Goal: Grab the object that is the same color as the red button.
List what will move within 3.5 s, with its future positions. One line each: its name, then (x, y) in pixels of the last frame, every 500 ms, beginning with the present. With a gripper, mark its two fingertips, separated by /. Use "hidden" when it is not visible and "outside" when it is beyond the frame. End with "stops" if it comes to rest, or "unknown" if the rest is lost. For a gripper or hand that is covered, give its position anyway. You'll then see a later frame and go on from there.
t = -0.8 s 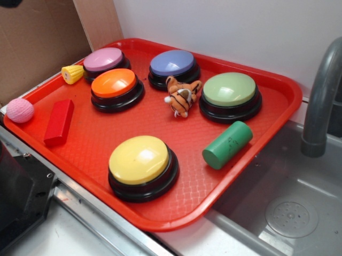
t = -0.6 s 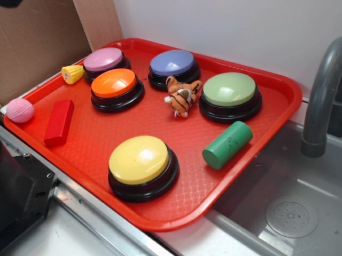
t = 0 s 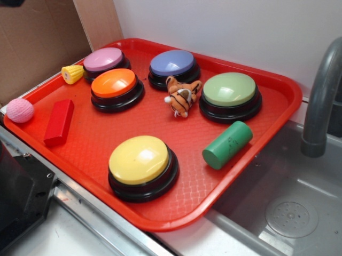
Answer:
red rectangular block: (59, 123) (59, 123) (59, 123) (59, 123) (59, 123) (58, 124) (54, 111) (52, 78)
robot's right gripper: outside/(19, 3) (1, 36)/(42, 29) (19, 75)/(59, 66) (39, 115)/(75, 108) (47, 125)/(83, 119) (53, 126)/(81, 121) (51, 121)/(77, 116) (54, 74)/(81, 69)

